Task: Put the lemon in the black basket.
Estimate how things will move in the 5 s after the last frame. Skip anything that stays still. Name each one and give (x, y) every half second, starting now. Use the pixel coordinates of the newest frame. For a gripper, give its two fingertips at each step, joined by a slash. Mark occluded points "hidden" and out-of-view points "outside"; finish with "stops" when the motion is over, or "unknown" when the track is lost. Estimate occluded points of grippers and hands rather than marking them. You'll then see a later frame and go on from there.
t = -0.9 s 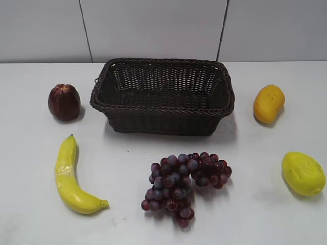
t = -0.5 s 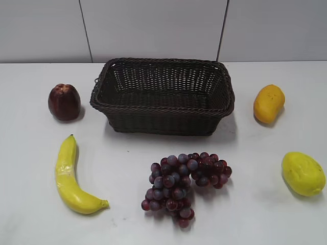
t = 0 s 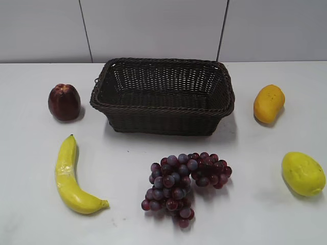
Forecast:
yellow lemon: (303, 174) (303, 174) (303, 174) (304, 174) (304, 171) (305, 147) (288, 127) (245, 115) (202, 103) (174, 95) (171, 95)
robot's right gripper: outside outside (310, 161)/outside (295, 177)/outside (294, 182)/(323, 180) (295, 155)/(324, 155) (244, 49)/(272, 45) (171, 67)/(194, 61) (166, 101)/(185, 95) (165, 101)/(188, 94) (193, 68)/(218, 63)

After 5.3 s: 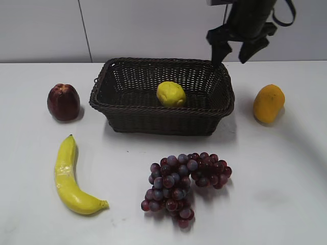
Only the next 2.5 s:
robot's right gripper: (244, 55)/(270, 53) (292, 76)/(324, 76) outside outside outside outside

